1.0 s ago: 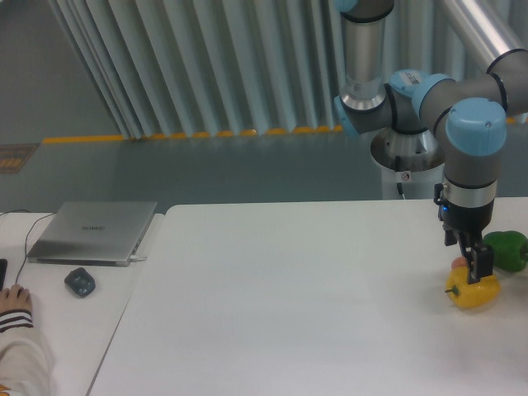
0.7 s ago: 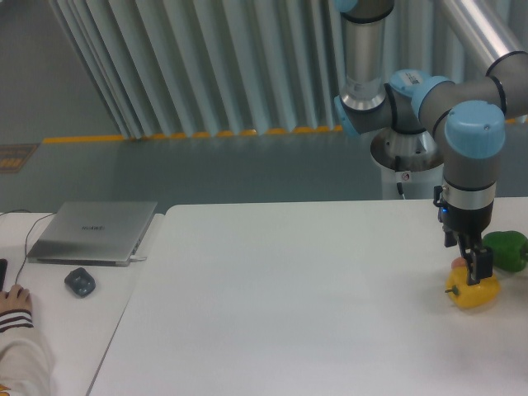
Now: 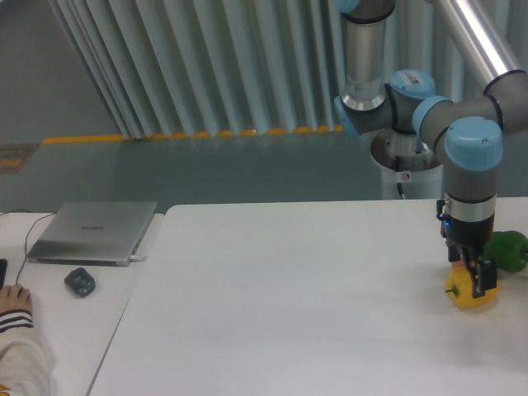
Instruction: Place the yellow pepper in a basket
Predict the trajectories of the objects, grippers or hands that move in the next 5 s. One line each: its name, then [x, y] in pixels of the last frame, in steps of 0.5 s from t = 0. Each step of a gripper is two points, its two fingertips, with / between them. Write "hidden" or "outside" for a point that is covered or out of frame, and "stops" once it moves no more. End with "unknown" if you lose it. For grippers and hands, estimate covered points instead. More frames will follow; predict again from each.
yellow bell pepper: [473, 288] [473, 288] [473, 288] [471, 285] [471, 289] [471, 289] [472, 289] [478, 290] [490, 290] [504, 293] hidden
gripper: [471, 301]/[450, 269] [482, 304]/[458, 272] [485, 311]/[461, 277] [474, 308]/[452, 273] [475, 302]/[452, 266] [473, 303]/[450, 267] [475, 308]/[452, 272] [477, 301]/[468, 288] [486, 294]/[475, 281] [515, 303]/[503, 291] outside

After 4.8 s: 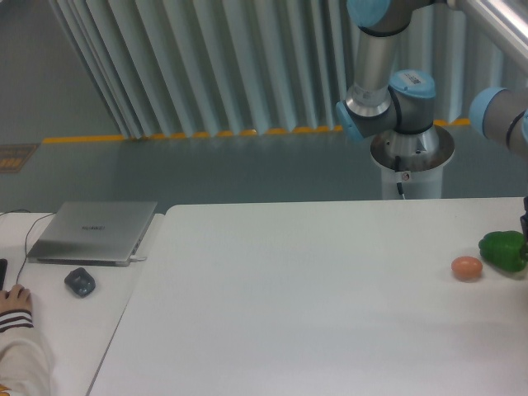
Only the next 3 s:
gripper: outside outside outside outside outside outside [507, 295]/[483, 259]

